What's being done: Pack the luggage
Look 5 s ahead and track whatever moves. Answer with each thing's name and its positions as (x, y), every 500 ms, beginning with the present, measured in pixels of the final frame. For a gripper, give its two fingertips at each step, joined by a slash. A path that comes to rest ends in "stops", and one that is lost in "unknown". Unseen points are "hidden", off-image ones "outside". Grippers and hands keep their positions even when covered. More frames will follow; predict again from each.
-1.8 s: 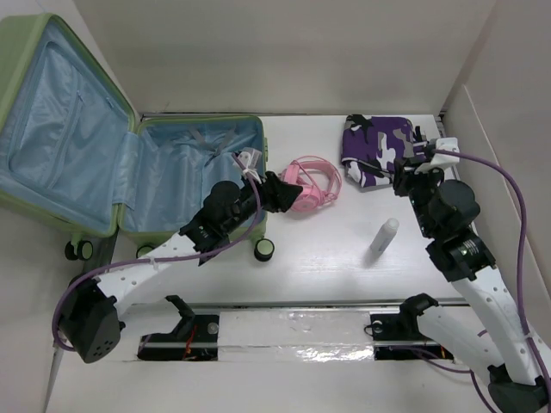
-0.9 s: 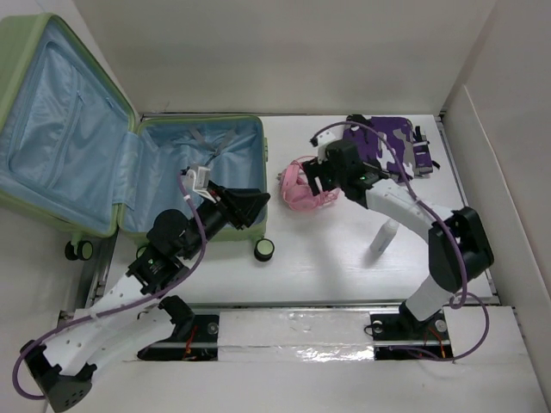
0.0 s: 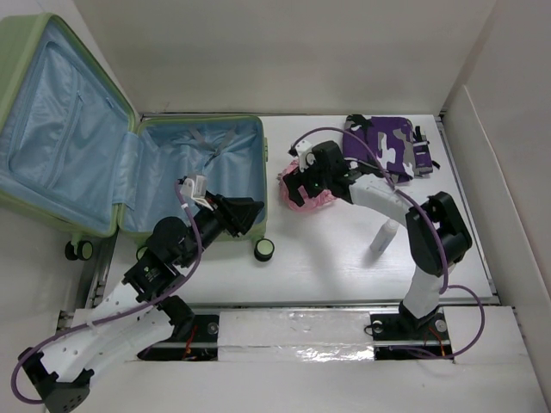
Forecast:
pink headphones: (309, 184) (311, 185) (316, 168) (253, 162) (218, 180) (214, 193) stops
purple camouflage garment: (386, 151) (386, 151) (386, 151) (386, 151) (386, 151) (386, 151) (386, 151) (386, 151) (384, 153) (376, 171) (372, 182)
robot's left gripper: (252, 198)/(263, 201) (254, 199)/(264, 202) (251, 197)/(260, 201) (212, 191)/(219, 195) (211, 187)/(220, 190) (252, 179)/(254, 180) (320, 177)/(324, 177) (313, 184)/(320, 186) (300, 196)/(307, 199) (300, 194)/(314, 196) (317, 189)/(340, 186)
robot's right gripper: (290, 196)/(308, 180) (293, 200)/(304, 188) (297, 190)/(302, 184) (224, 167)/(228, 159) (194, 195)/(204, 181) (269, 122)/(269, 122) (393, 141)/(396, 141) (350, 150)/(365, 148) (347, 155)/(348, 155) (342, 190)/(351, 187) (369, 174)/(381, 171)

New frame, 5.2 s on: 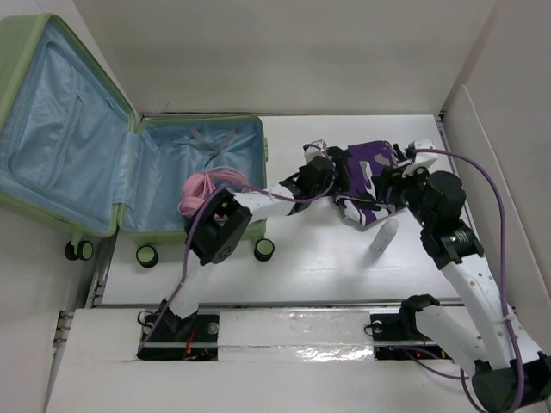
purple camouflage garment: (372, 182) (374, 182) (376, 181) (328, 153) (252, 153) (207, 158) (206, 160) stops
white bottle: (384, 236) (384, 236) (384, 236) (384, 236) (384, 236) (384, 236) (384, 236) (384, 236) (376, 232) (314, 202) (252, 172)
robot's left gripper: (325, 185)/(349, 180) (334, 180)/(349, 176) (342, 174)/(345, 173) (305, 132)/(308, 131) (214, 144)/(217, 142) (158, 160)/(160, 158) (158, 147)/(175, 134) (198, 159)/(215, 158) (209, 179)/(228, 183) (208, 183)/(228, 188) (190, 184)/(212, 186)
robot's right gripper: (372, 175)/(393, 169) (365, 180)/(389, 170) (357, 185)/(378, 173) (359, 187)/(383, 176) (361, 189)/(386, 179) (360, 191)/(383, 180) (367, 194)/(394, 188) (373, 211)/(404, 214) (372, 226)/(400, 232) (364, 217)/(379, 218) (245, 165)/(256, 157)

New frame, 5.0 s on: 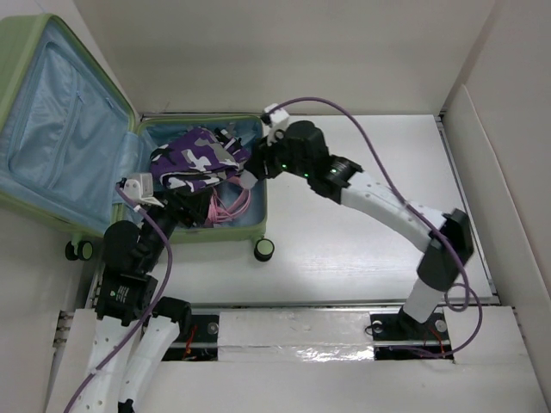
white bottle: (252, 172) (233, 192) (236, 189) (241, 184) stops
robot's left gripper: (190, 184)/(212, 186) (185, 183)/(206, 184) (184, 183)/(205, 183) (180, 180)/(194, 178) (127, 202)/(130, 199) (105, 213)/(125, 193) (97, 235)/(113, 212) (62, 223)/(75, 197) (65, 224)/(71, 211) (64, 229)/(73, 212) (61, 216)/(63, 212)
robot's right gripper: (245, 165)/(256, 157) (215, 187)/(225, 179) (215, 184)/(230, 174) (236, 167)/(259, 150) (296, 196)/(296, 196) (308, 192)/(309, 191) (310, 191)/(312, 189) (305, 196)/(307, 194) (300, 201)/(302, 199) (306, 201)/(309, 199) (309, 199)/(311, 197)

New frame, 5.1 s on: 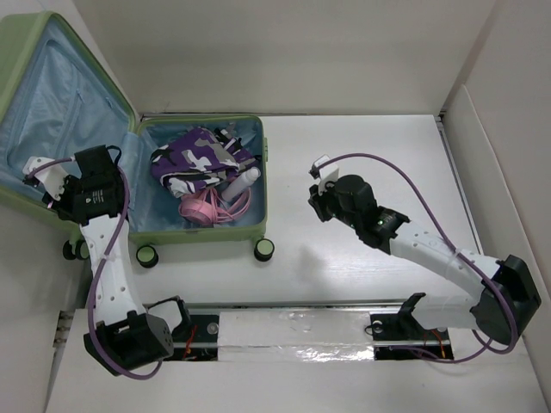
green hard-shell suitcase: (129, 150) (137, 147) (167, 152) (200, 166) (198, 167) (198, 167) (205, 166) (239, 164) (275, 157) stops
robot's left gripper: (61, 216)/(63, 212) (87, 203)/(90, 199) (136, 183)/(142, 181) (201, 187)/(211, 190) (125, 149)/(136, 142) (83, 184)/(88, 178) (109, 203)/(112, 198) (177, 197)/(180, 193) (214, 204)/(219, 200) (176, 91)/(188, 78) (176, 101)/(186, 91)
robot's right gripper: (309, 199)/(312, 197) (310, 199)/(313, 197) (311, 199)/(313, 197) (315, 194)/(318, 192) (317, 193)/(317, 193) (317, 190)/(317, 190) (317, 188)/(317, 188) (332, 184)/(332, 184) (353, 175)/(359, 174) (356, 187)/(356, 187) (348, 198)/(348, 198)

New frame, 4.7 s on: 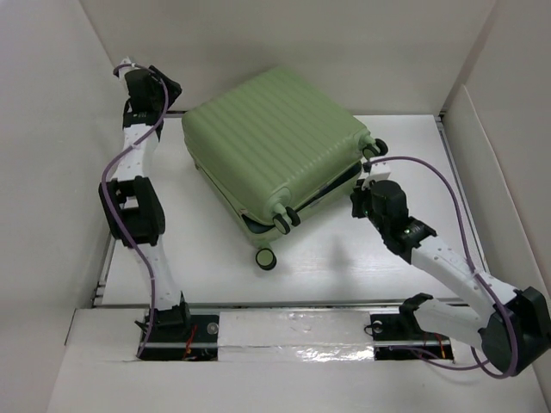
green hard-shell suitcase: (275, 157) (275, 157) (271, 163) (271, 172) (277, 173) (285, 172) (293, 172) (294, 172) (294, 172) (292, 171) (286, 170)
robot's left gripper: (167, 97)/(178, 85) (184, 99)/(193, 90) (206, 127)/(214, 119) (189, 166)/(196, 157) (199, 201)/(207, 195) (221, 209)/(228, 204) (231, 206)/(237, 203) (192, 157)/(201, 147) (182, 124)/(189, 112) (222, 112)/(230, 105) (205, 149)/(210, 140)
robot's right gripper: (353, 194)/(353, 194) (344, 202)/(344, 202) (339, 190)/(339, 190) (345, 179)/(345, 179) (328, 134)/(333, 134) (328, 119)/(345, 114) (339, 210)/(339, 210) (344, 218)/(344, 218) (363, 216)/(363, 216) (359, 215)/(359, 215) (353, 198)/(353, 198)

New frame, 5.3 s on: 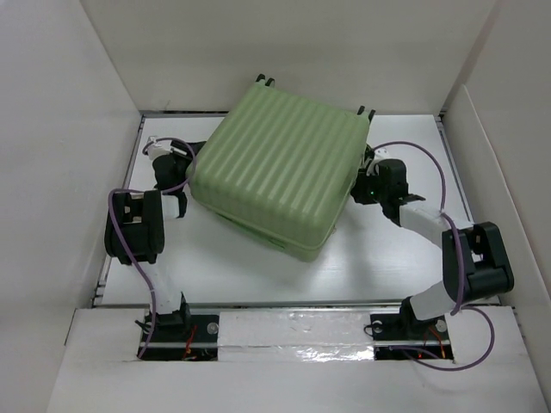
green hard-shell suitcase: (280, 170) (278, 170) (278, 170) (278, 170) (278, 170) (276, 169) (279, 166) (292, 163) (308, 160) (313, 157) (317, 152)
robot's left gripper: (202, 152)/(207, 142) (190, 130)/(195, 120) (187, 170)/(188, 168) (208, 221)/(214, 216) (230, 237)/(239, 231) (242, 235)/(250, 231) (261, 235)/(268, 231) (266, 226)/(272, 222) (270, 220)/(278, 216) (275, 217)/(282, 213) (280, 215)/(286, 212)
robot's right gripper: (349, 190)/(354, 190) (352, 202)/(352, 202) (340, 228)/(344, 225) (329, 236)/(334, 230) (325, 229)/(329, 225) (326, 227)/(326, 227) (322, 235)/(322, 235) (314, 246)/(314, 246) (315, 250)/(315, 250) (317, 250)/(317, 250) (300, 240)/(300, 240)

